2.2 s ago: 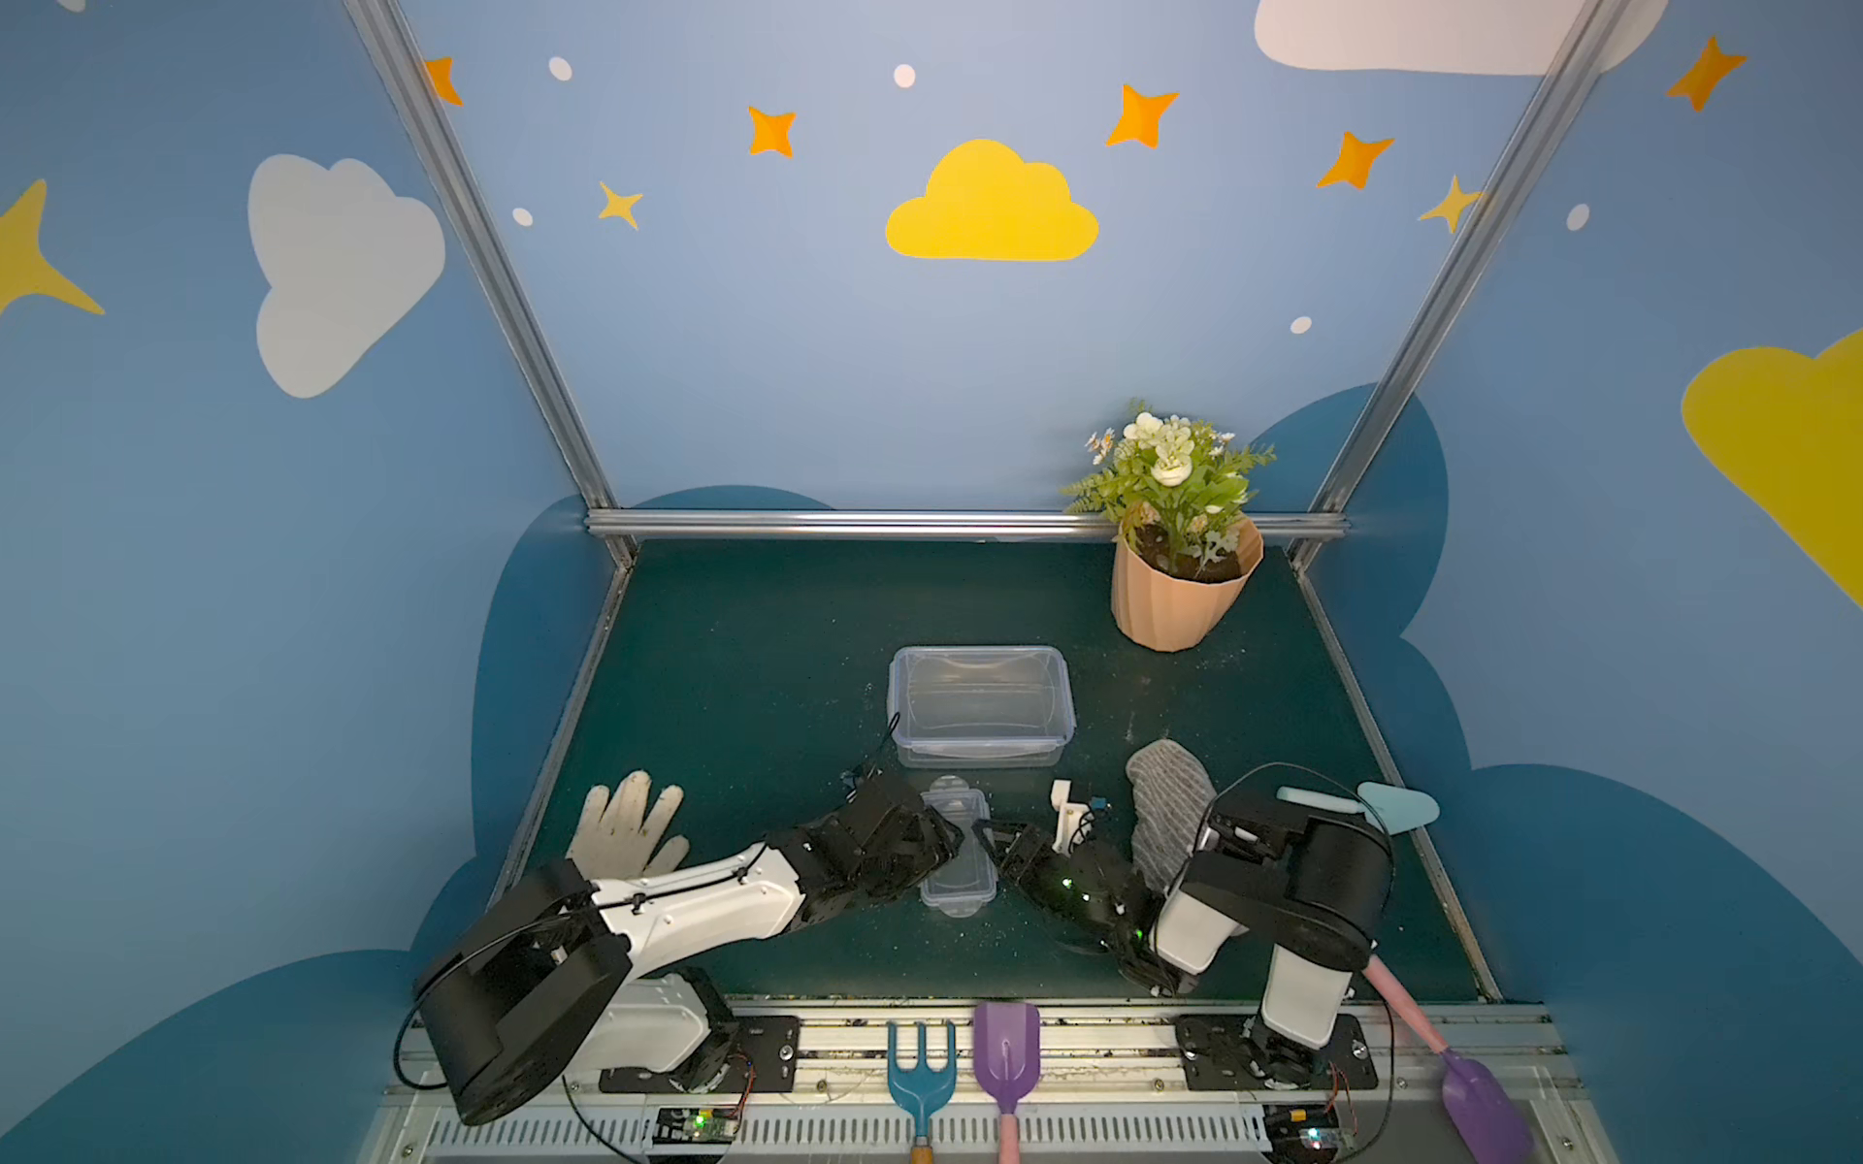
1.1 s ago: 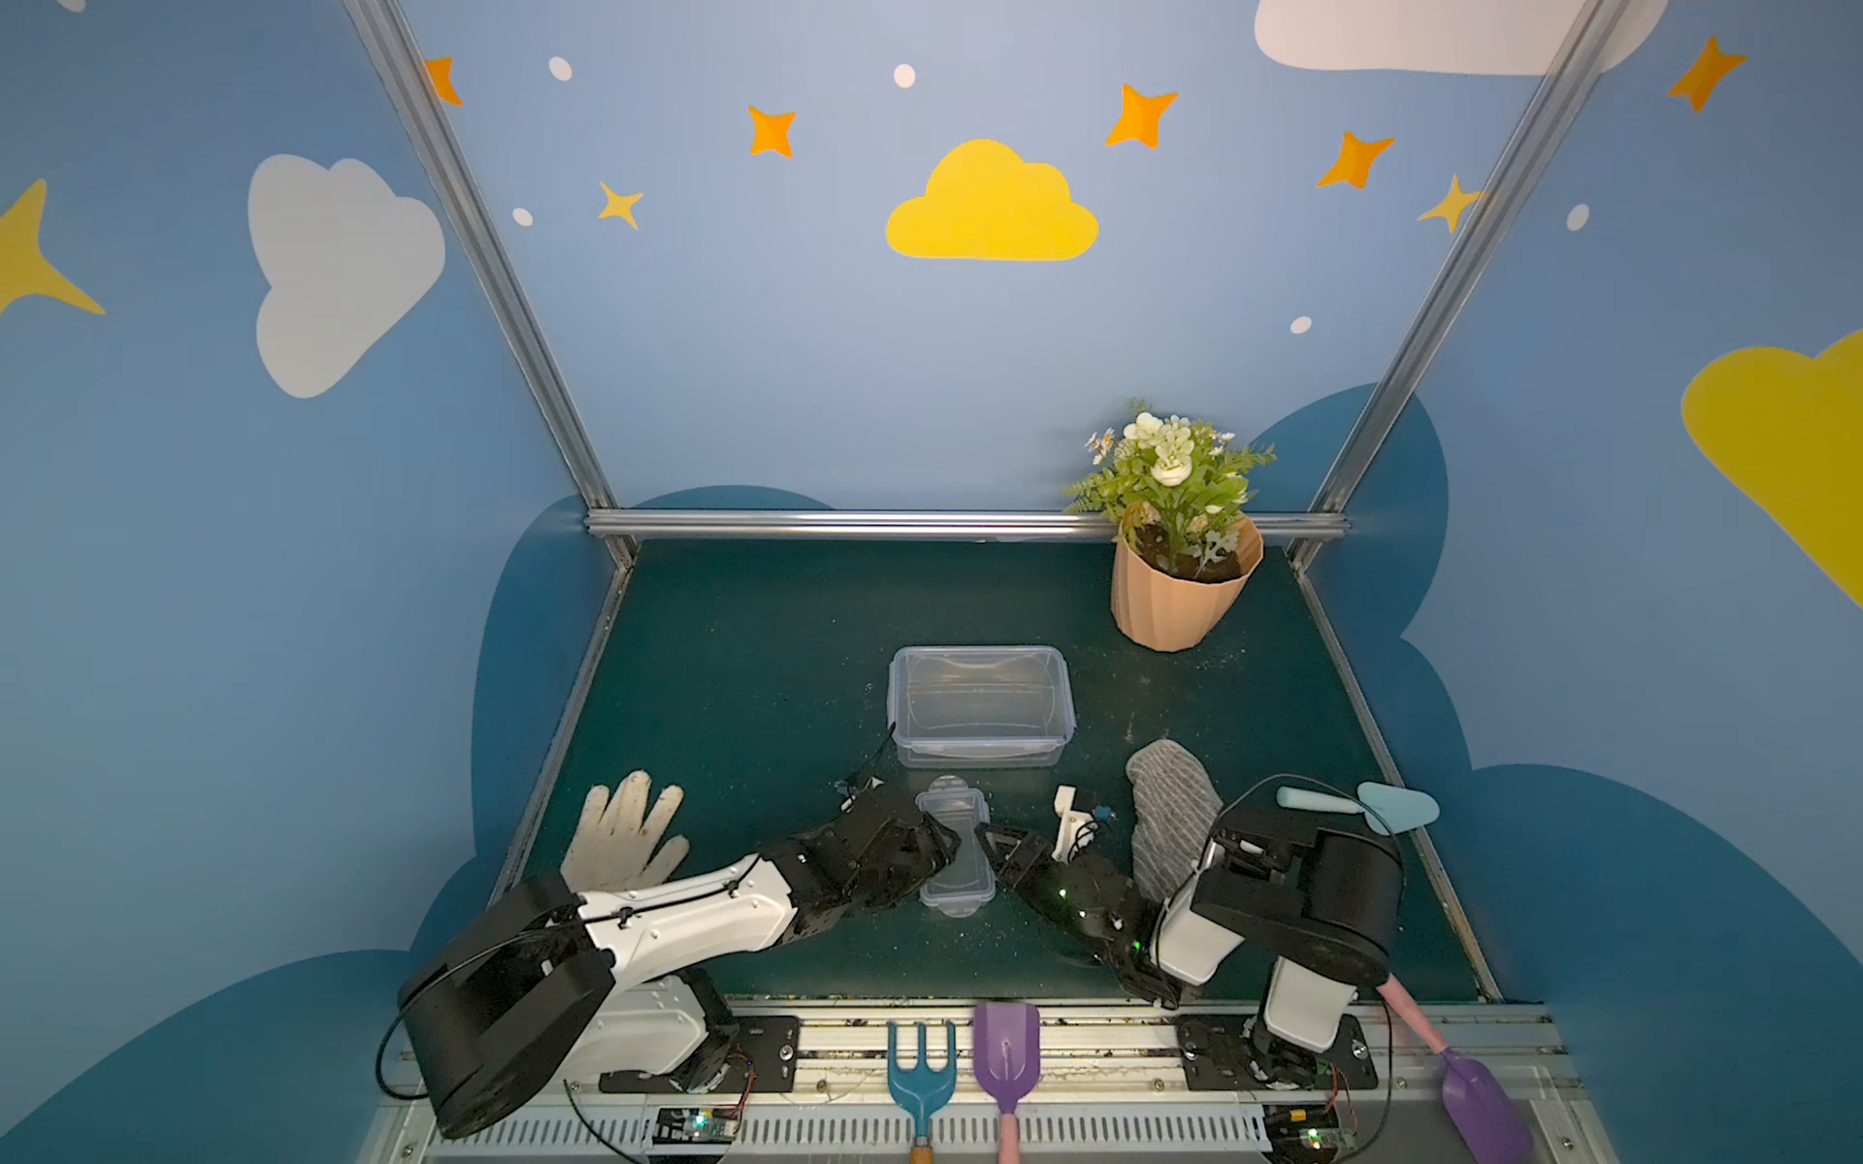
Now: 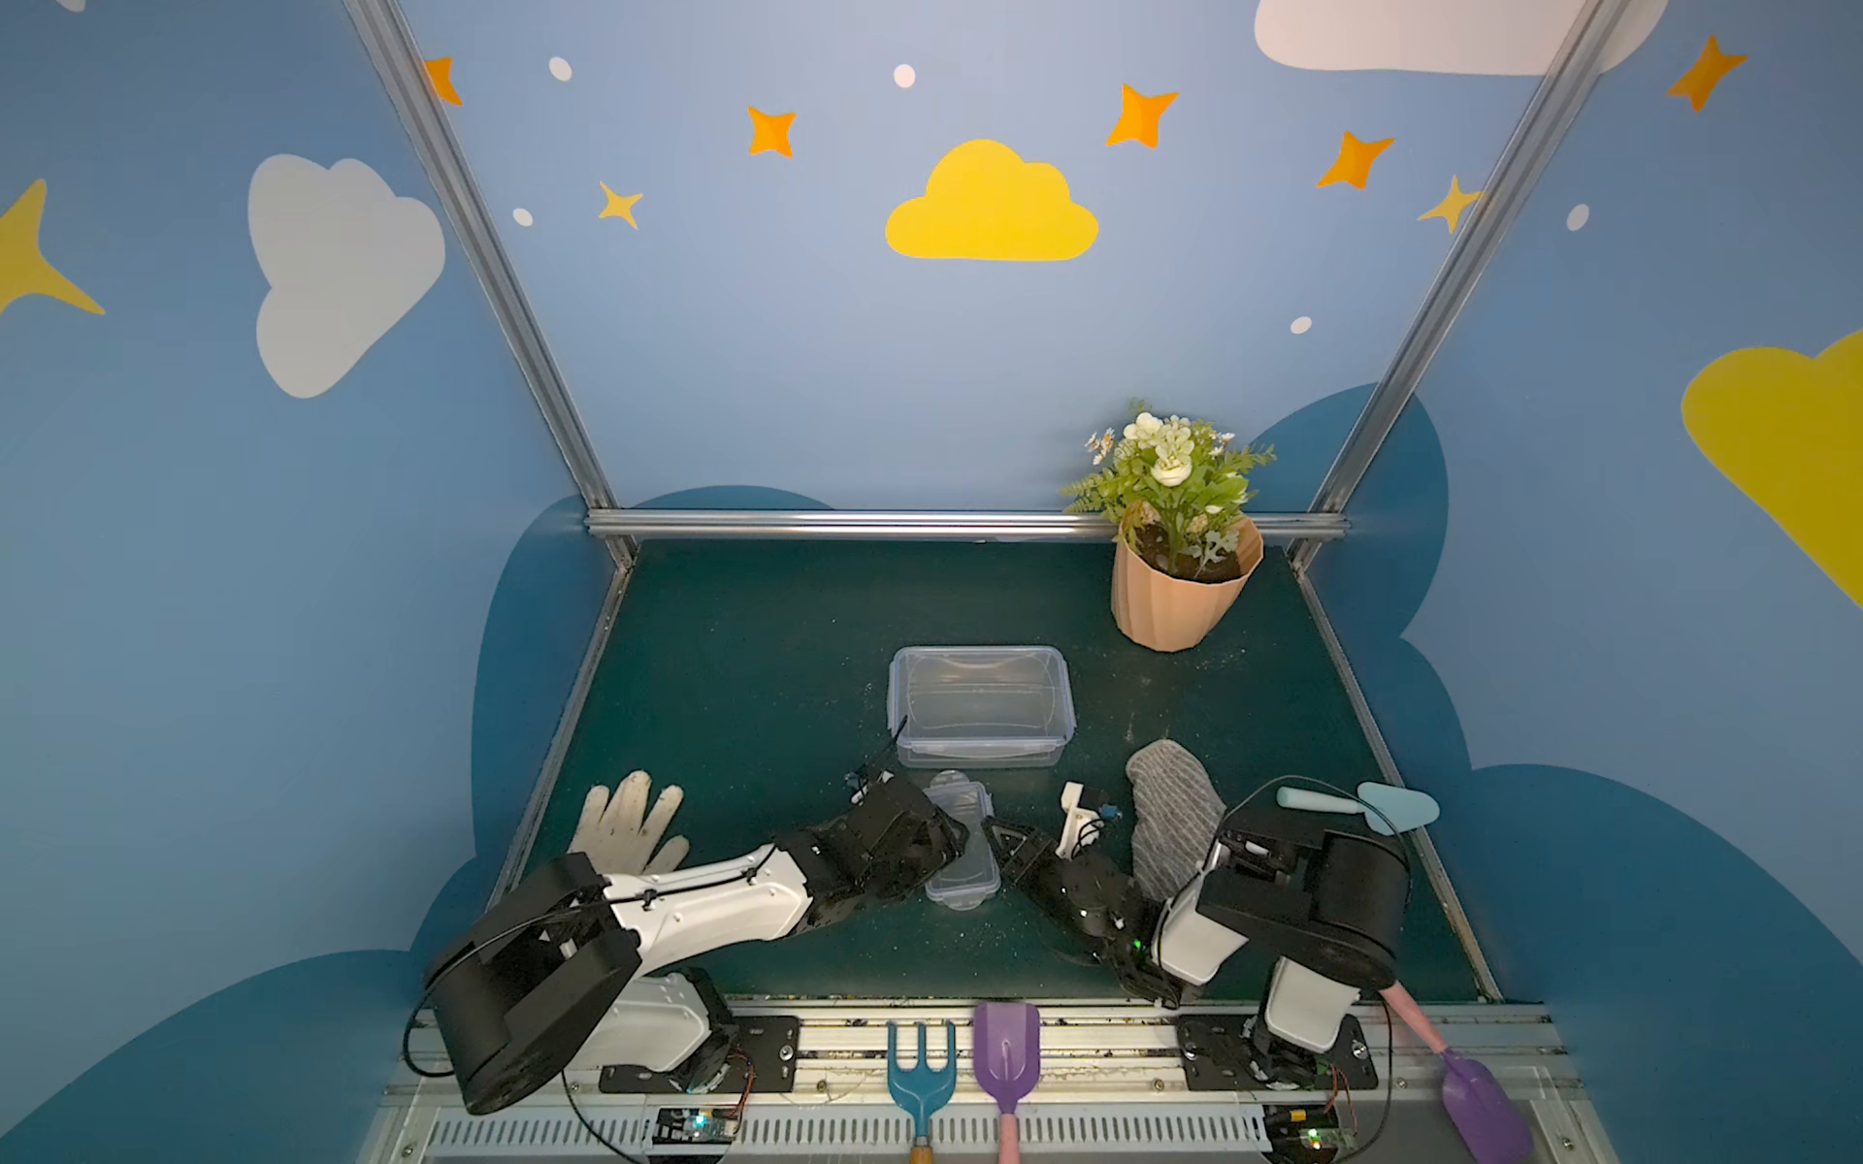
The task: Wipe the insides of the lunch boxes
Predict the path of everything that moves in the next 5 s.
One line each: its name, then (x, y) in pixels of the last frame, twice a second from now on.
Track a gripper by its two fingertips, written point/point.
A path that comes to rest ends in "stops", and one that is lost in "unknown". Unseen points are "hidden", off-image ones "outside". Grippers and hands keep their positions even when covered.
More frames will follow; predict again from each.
robot's right gripper: (985, 822)/(991, 828) (986, 821)/(994, 827) (990, 822)/(998, 829) (992, 822)/(1001, 830) (1000, 822)/(1010, 829) (999, 819)/(1010, 826) (1000, 819)/(1012, 826) (1001, 819)/(1014, 826) (1011, 838)/(1011, 839) (1008, 844)/(1046, 856) (1005, 833)/(1038, 845)

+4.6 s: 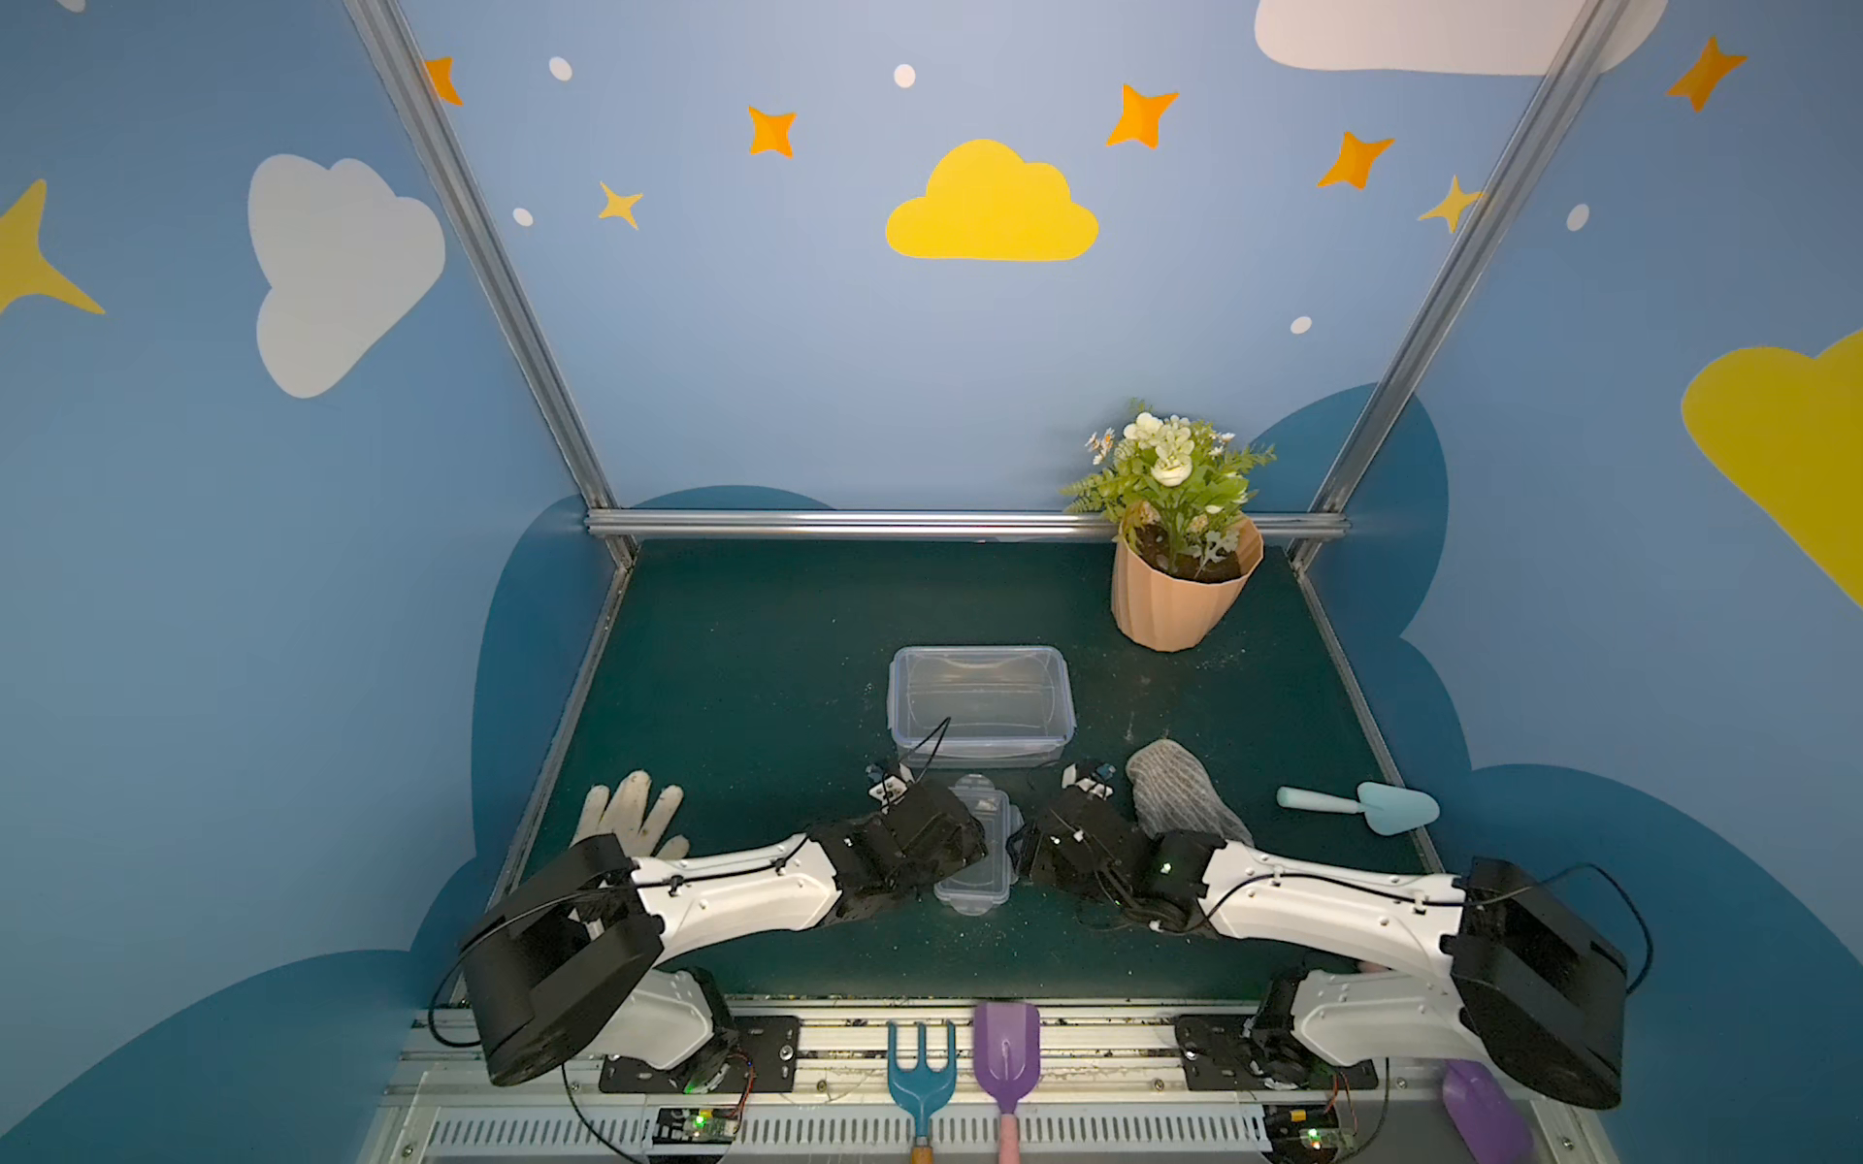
robot's left gripper: (924, 853)/(980, 830) (902, 853)/(949, 828) (924, 848)/(958, 822) (937, 846)/(960, 818) (935, 838)/(955, 815) (926, 832)/(945, 812) (922, 829)/(936, 813) stops
robot's right gripper: (1012, 841)/(1048, 854) (1001, 827)/(1034, 839) (1000, 830)/(1007, 832) (1006, 825)/(1006, 825) stops

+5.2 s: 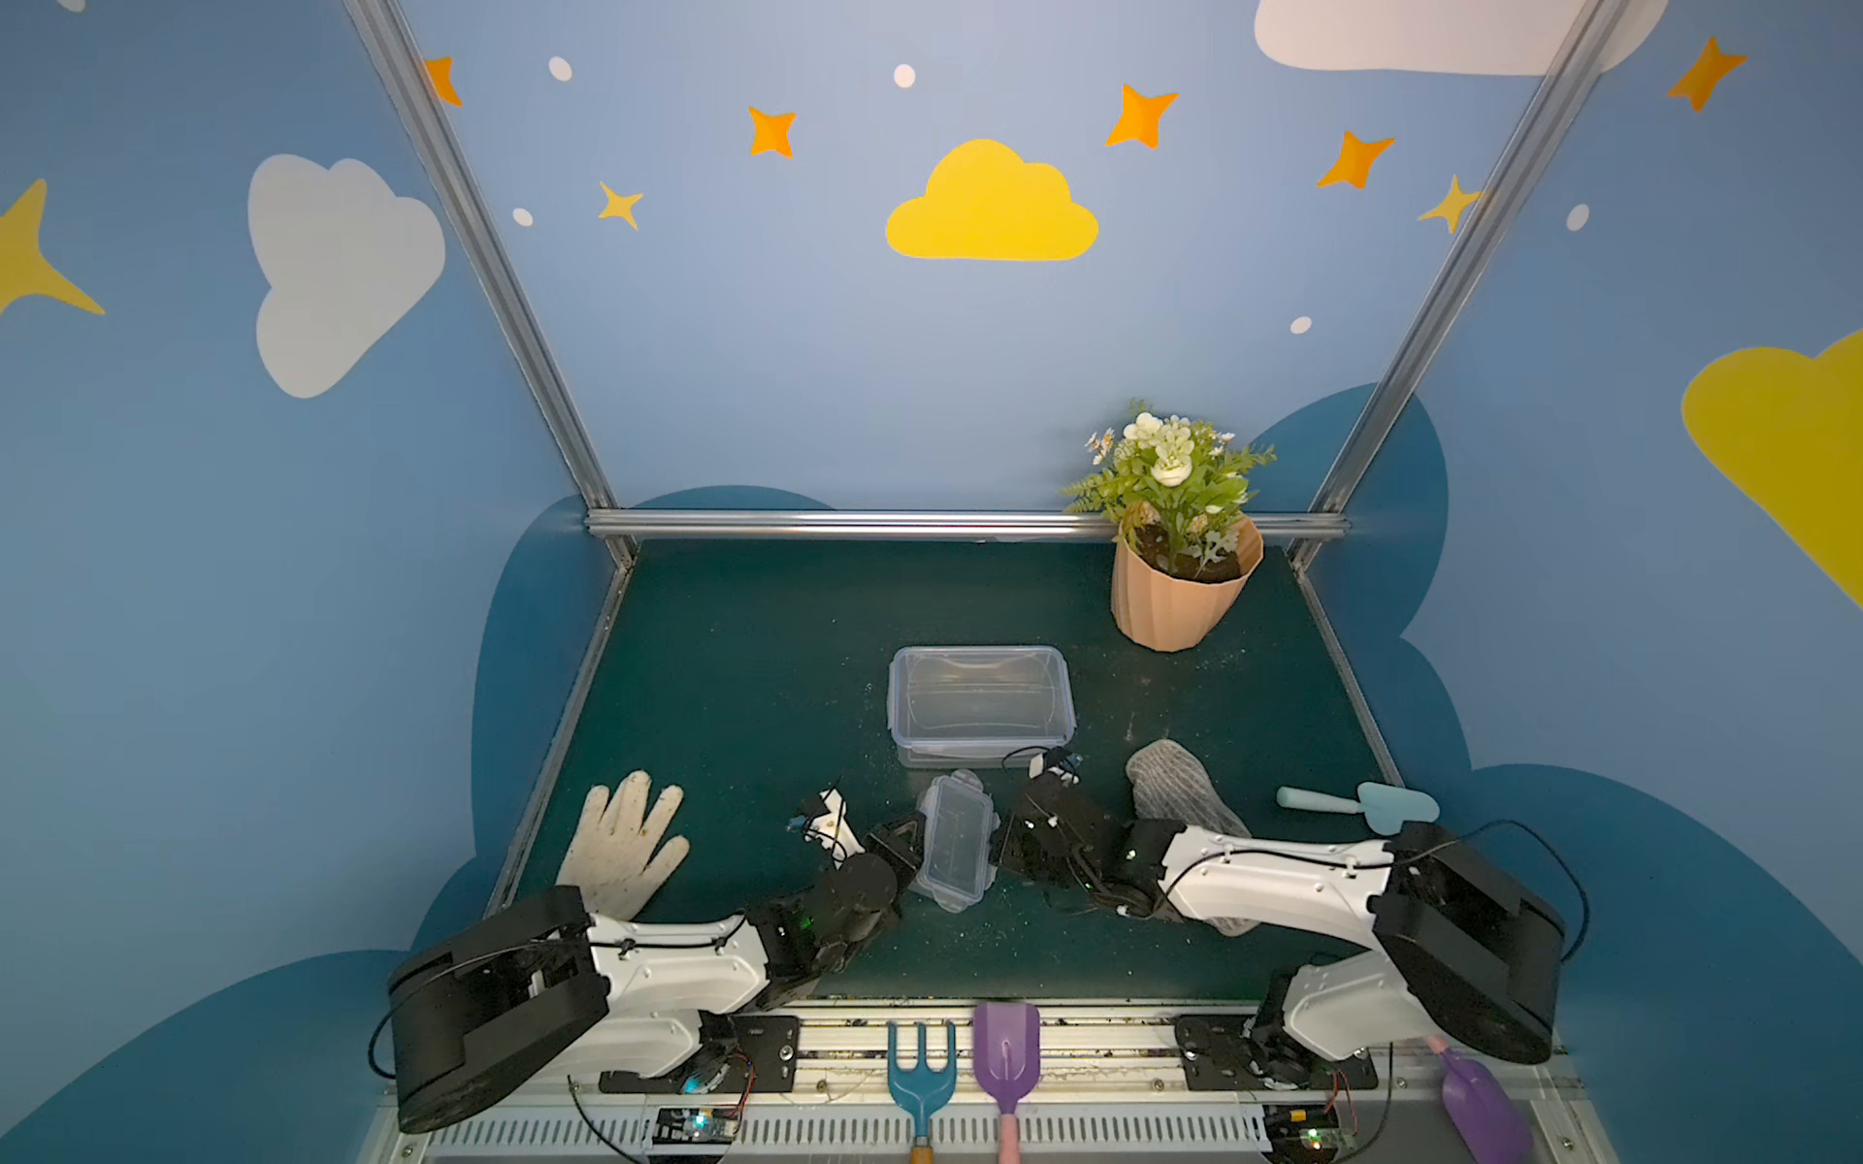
robot's left gripper: (918, 823)/(923, 819) (916, 832)/(916, 832) (862, 845)/(882, 817) (893, 833)/(913, 805) (912, 840)/(929, 817) (920, 837)/(939, 814) (924, 856)/(944, 831) (928, 856)/(944, 836) stops

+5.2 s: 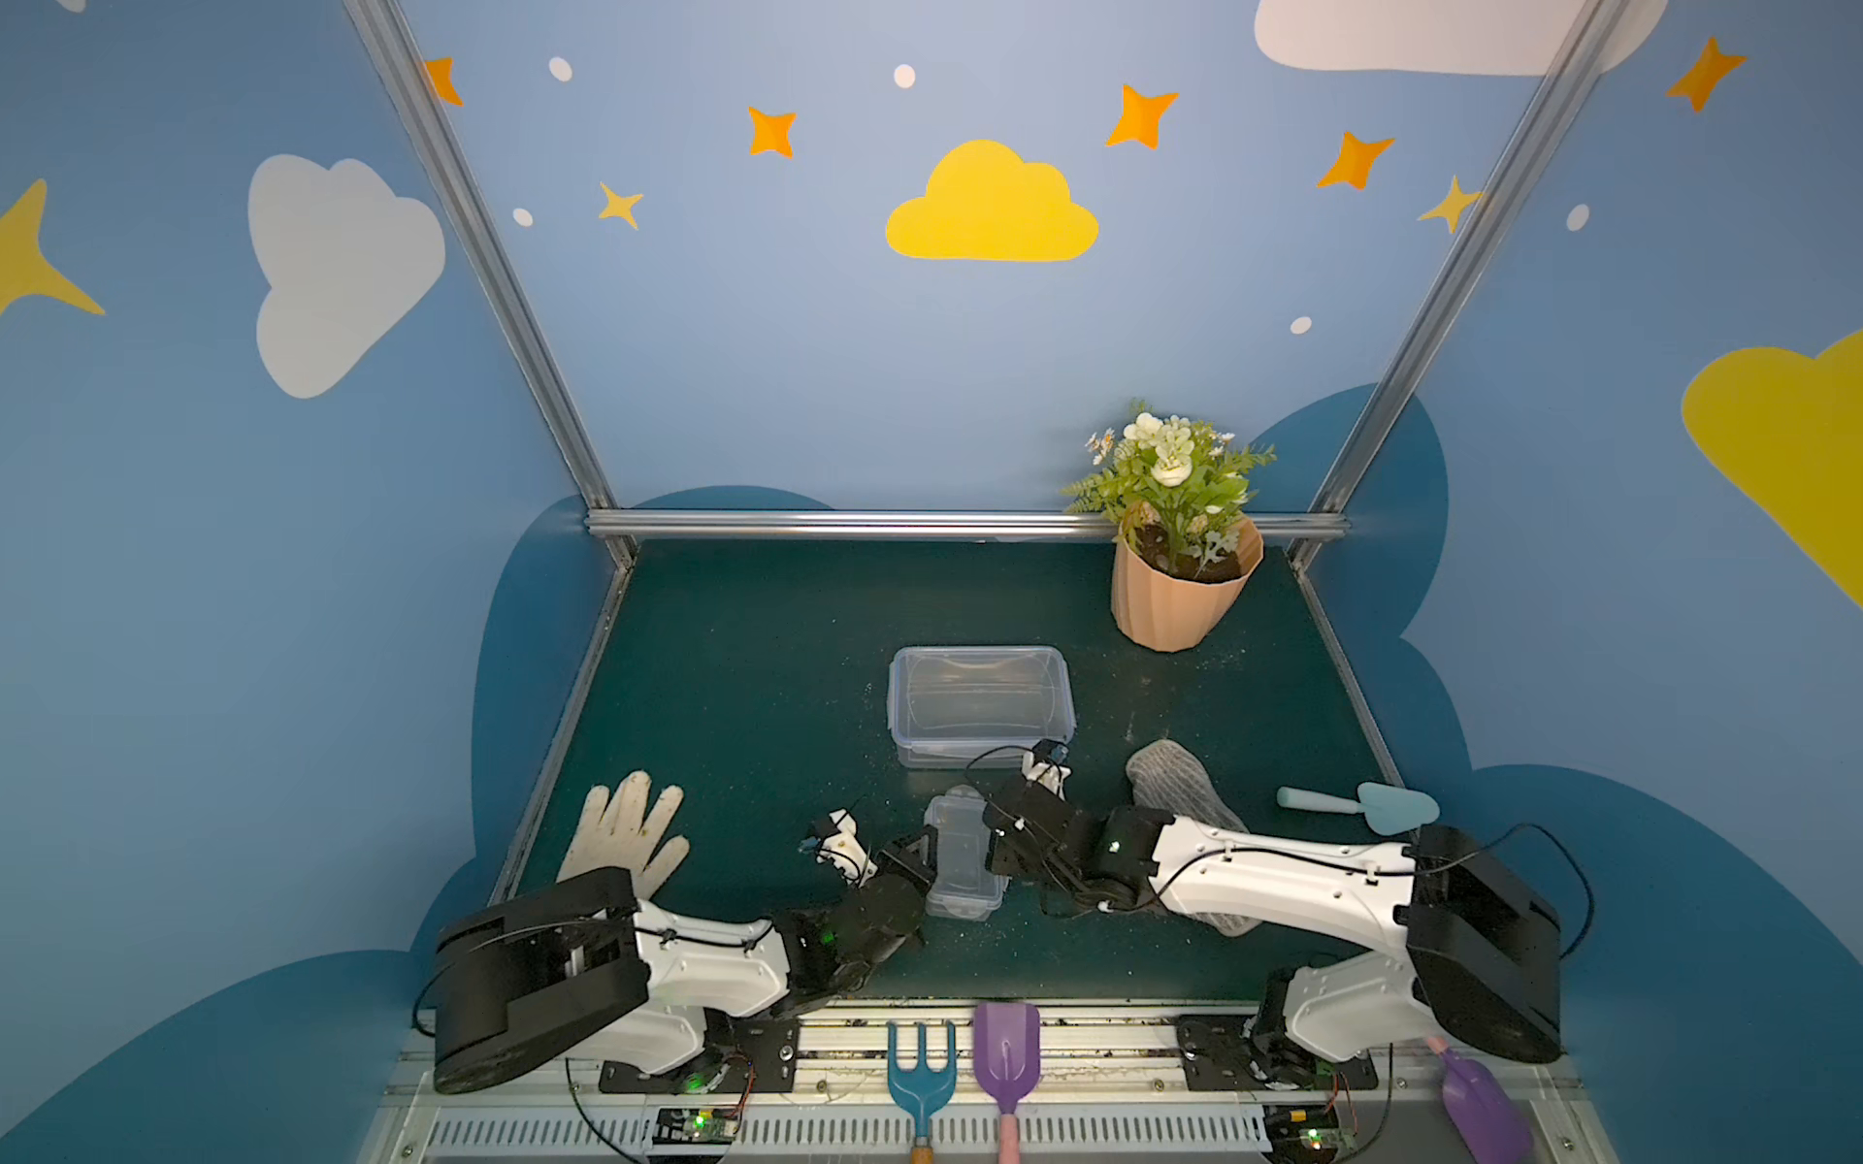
robot's left gripper: (928, 842)/(934, 833) (924, 847)/(931, 838) (919, 843)/(928, 835) (927, 833)/(937, 826) (941, 821)/(952, 815) (943, 821)/(955, 816) (942, 821)/(955, 816) (880, 866)/(923, 845) (880, 849)/(916, 819) (911, 854)/(940, 822) (908, 849)/(929, 818)

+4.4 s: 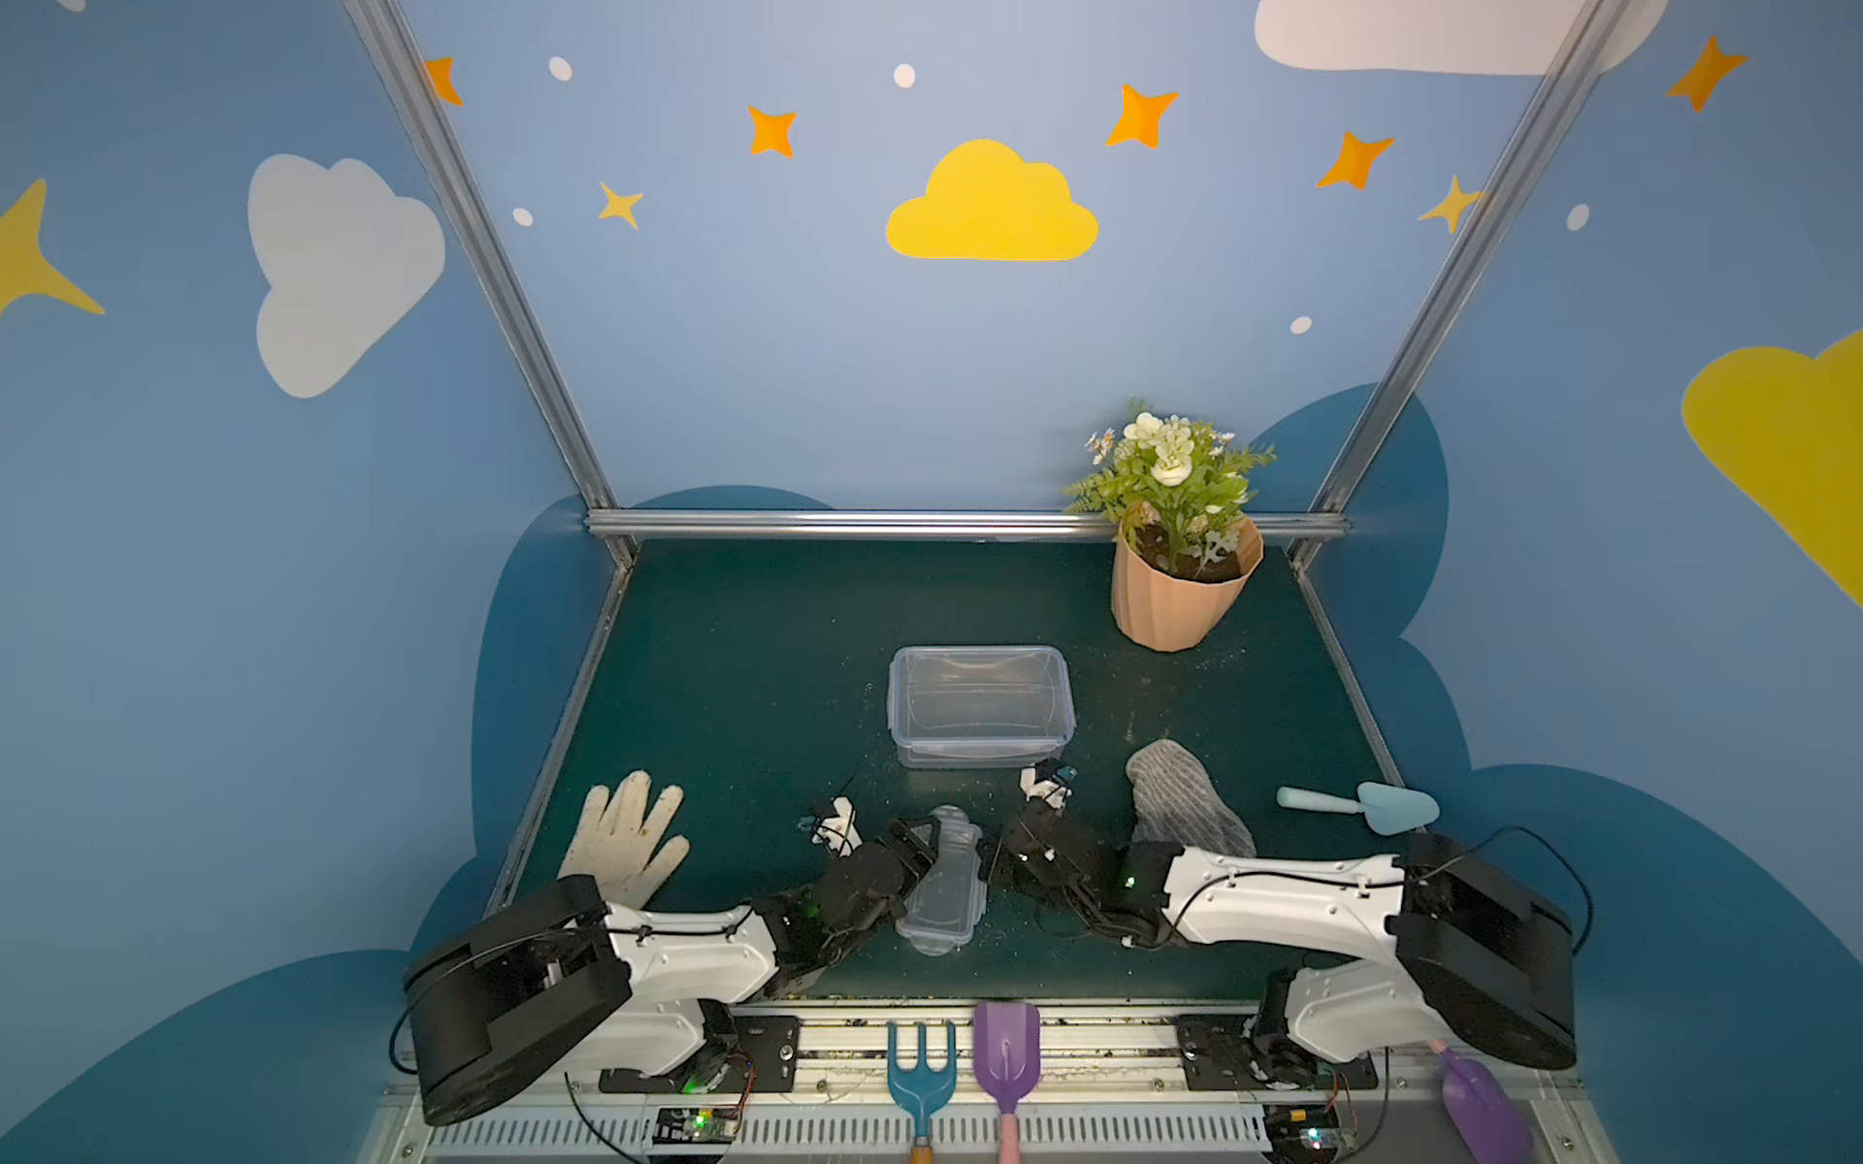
small translucent blue lid: (946, 879) (954, 873) (962, 867) (973, 857) (992, 836) stops
small clear lunch box: (946, 885) (954, 878) (962, 870) (973, 860) (992, 839) stops
robot's left gripper: (908, 855)/(939, 823) (911, 849)/(933, 819) (895, 860)/(911, 827) (899, 875)/(924, 839) (955, 836)/(967, 808) (957, 826)/(966, 806) stops
robot's right gripper: (981, 844)/(982, 844) (987, 837)/(988, 837) (991, 834)/(992, 834) (1013, 814)/(1014, 814) (1030, 799)/(1031, 799) stops

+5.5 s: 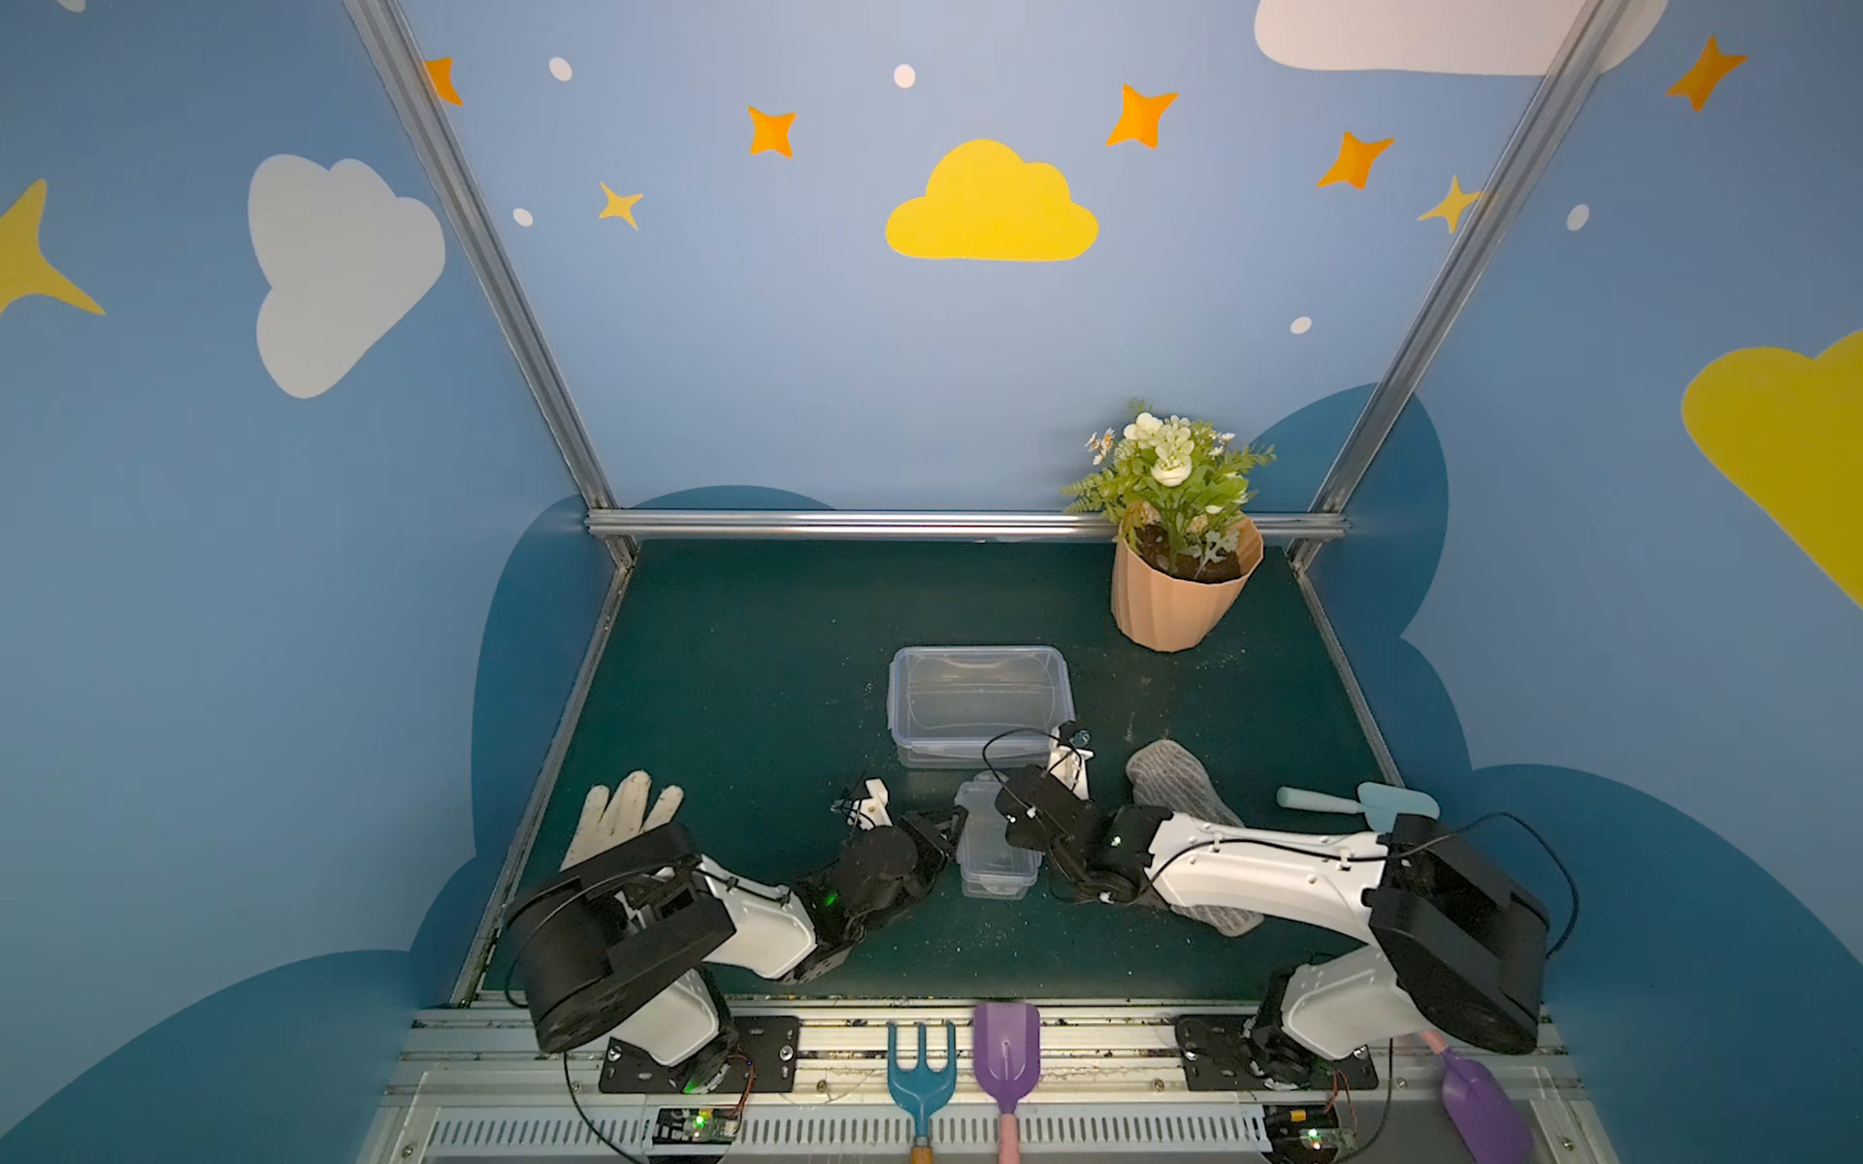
small translucent blue lid: (998, 832) (996, 838) (1001, 838) (1003, 841) (999, 848) (1008, 840) (987, 750) (796, 710) (756, 702) stops
robot's left gripper: (959, 823)/(965, 815) (958, 826)/(965, 818) (964, 822)/(972, 816) (969, 833)/(972, 831) (961, 834)/(961, 834) (975, 820)/(975, 820) (993, 730)/(993, 730) (771, 649)/(771, 649) (767, 653)/(767, 653) (751, 654)/(807, 672) (827, 638)/(890, 622)
robot's right gripper: (1030, 798)/(1032, 798) (1029, 802)/(1031, 802) (1037, 802)/(1038, 802) (1037, 797)/(1038, 797) (1030, 794)/(1033, 794) (1002, 773)/(1064, 777) (1066, 746)/(1128, 758) (1106, 733)/(1169, 749) (1129, 720)/(1193, 739) (1131, 720)/(1194, 740) (1176, 769)/(1240, 803)

